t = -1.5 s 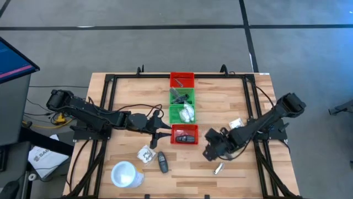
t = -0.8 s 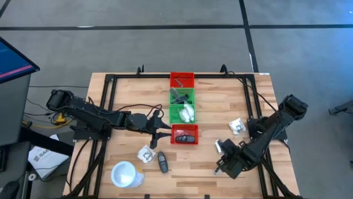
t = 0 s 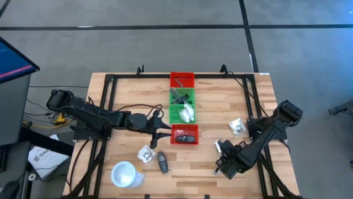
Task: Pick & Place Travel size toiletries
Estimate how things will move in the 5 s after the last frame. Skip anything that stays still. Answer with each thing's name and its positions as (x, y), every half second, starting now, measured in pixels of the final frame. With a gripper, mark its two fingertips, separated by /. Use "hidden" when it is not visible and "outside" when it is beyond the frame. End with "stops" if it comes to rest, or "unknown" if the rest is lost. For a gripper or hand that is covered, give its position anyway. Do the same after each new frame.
dark comb in clear wrapper: hidden hidden hidden hidden hidden (217, 139) (206, 131) (190, 122) (180, 118) (176, 117) (175, 117)
robot's left gripper: (172, 129)/(172, 134) (172, 129)/(172, 134) (172, 129)/(172, 134) (172, 129)/(172, 135) (172, 129)/(172, 134) (172, 129)/(172, 134) (172, 129)/(172, 134) (173, 126)/(173, 131) (176, 117)/(176, 123) (177, 116)/(176, 121) (177, 118)/(177, 118)
robot's right gripper: (225, 157)/(231, 152) (225, 159)/(232, 154) (227, 157)/(233, 153) (230, 154)/(230, 154) (229, 154)/(229, 154) (226, 149)/(226, 149) (211, 137)/(211, 137) (194, 126)/(194, 126) (185, 123)/(185, 123) stops

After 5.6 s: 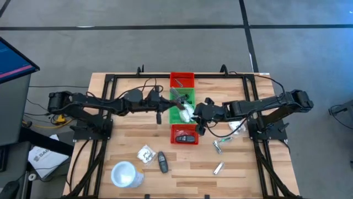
dark comb in clear wrapper: (177, 103) (179, 94) (181, 91) (182, 90) (182, 90) (181, 94) (181, 97) stops
robot's left gripper: (177, 103)/(177, 103) (178, 92)/(178, 92) (181, 90)/(181, 90) (182, 91)/(182, 91) (182, 92)/(182, 93) (180, 90)/(183, 94) (180, 92)/(183, 96) (177, 105)/(178, 110) (173, 118)/(174, 124) stops
robot's right gripper: (191, 118)/(192, 115) (192, 121)/(193, 117) (192, 123)/(193, 119) (191, 123)/(192, 119) (191, 122)/(192, 119) (191, 122)/(192, 119) (192, 122)/(194, 119) (213, 120)/(216, 118) (231, 133)/(234, 130) (239, 139)/(241, 136) (240, 140)/(242, 137)

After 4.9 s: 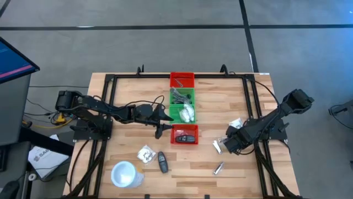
white toiletry packet: (237, 126) (237, 126) (236, 126) hidden hidden (206, 127) (190, 120) (182, 119) (182, 118) stops
small wrapped toothpaste tube: (225, 139) (225, 139) hidden hidden (215, 140) hidden (215, 140) stops
robot's left gripper: (174, 121)/(174, 127) (174, 121)/(174, 127) (174, 121)/(174, 127) (174, 121)/(174, 127) (174, 120)/(174, 127) (174, 120)/(174, 127) (174, 120)/(174, 126) (170, 114)/(171, 121) (165, 111)/(166, 118) stops
robot's right gripper: (239, 140)/(241, 137) (239, 139)/(241, 136) (235, 138)/(236, 135) (233, 137)/(233, 137) (228, 131)/(228, 131) (215, 122)/(215, 122) (196, 117)/(196, 117) (187, 115)/(187, 115) (184, 114)/(184, 114) (185, 112)/(185, 112) (187, 112)/(187, 112)

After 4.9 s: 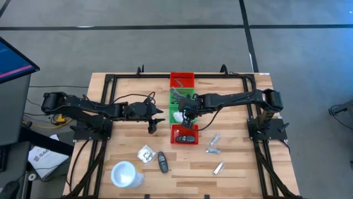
white toiletry packet: (146, 155) (146, 155) (146, 155) (146, 155) (146, 155) (146, 155) (146, 156) (146, 156) (151, 145) (157, 132) (162, 124)
robot's left gripper: (163, 112)/(165, 119) (163, 112)/(165, 119) (163, 112)/(165, 119) (163, 120)/(164, 126) (154, 138)/(153, 145) (151, 145)/(150, 151) (149, 149)/(148, 153) (149, 151)/(149, 151) (151, 140)/(151, 140) (154, 125)/(154, 125) (157, 118)/(157, 118)
robot's right gripper: (186, 112)/(186, 112) (186, 109)/(186, 109) (185, 110)/(186, 108) (185, 113)/(187, 106) (183, 121)/(184, 114) (180, 127)/(181, 120) (179, 127)/(180, 121) (179, 126)/(180, 121) (179, 126)/(180, 121) (175, 126)/(176, 121) (171, 127)/(173, 119)

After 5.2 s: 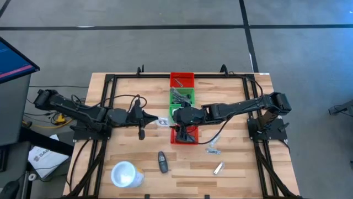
white toiletry packet: (163, 122) (163, 120) (164, 119) (173, 115) (178, 115) stops
robot's left gripper: (158, 117)/(158, 117) (158, 117)/(158, 117) (158, 117)/(158, 117) (157, 112)/(158, 116) (157, 112)/(158, 117) (157, 113)/(158, 117) (156, 113)/(158, 117) (156, 113)/(158, 117) (157, 118)/(158, 123) (159, 131)/(158, 135) (161, 133)/(160, 137)
robot's right gripper: (170, 126)/(171, 118) (170, 120)/(170, 120) (170, 120)/(170, 120) (177, 117)/(177, 117) (184, 118)/(184, 118) (185, 116)/(185, 116) (183, 117)/(183, 116) (183, 117)/(185, 112) (187, 130)/(188, 122) (206, 147)/(206, 139) (211, 151)/(212, 144)

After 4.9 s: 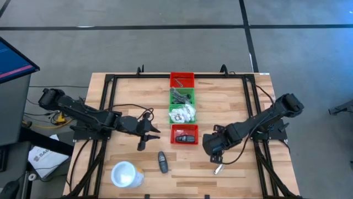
small wrapped silver tube: hidden hidden hidden hidden hidden hidden hidden (202, 131) (198, 115) (193, 93) (185, 83)
robot's left gripper: (160, 133)/(160, 137) (161, 132)/(161, 137) (161, 132)/(161, 137) (161, 132)/(161, 137) (161, 132)/(161, 137) (161, 132)/(161, 137) (162, 130)/(162, 134) (163, 125)/(163, 129) (164, 116)/(165, 120) (164, 109)/(165, 113) (164, 107)/(165, 111)
robot's right gripper: (211, 150)/(212, 144) (214, 152)/(216, 145) (216, 151)/(217, 144) (216, 153)/(217, 147) (217, 155)/(219, 149) (218, 153)/(218, 151) (214, 151)/(214, 150) (207, 135)/(207, 133) (202, 119)/(202, 117) (195, 95)/(196, 94) (189, 87)/(190, 85)

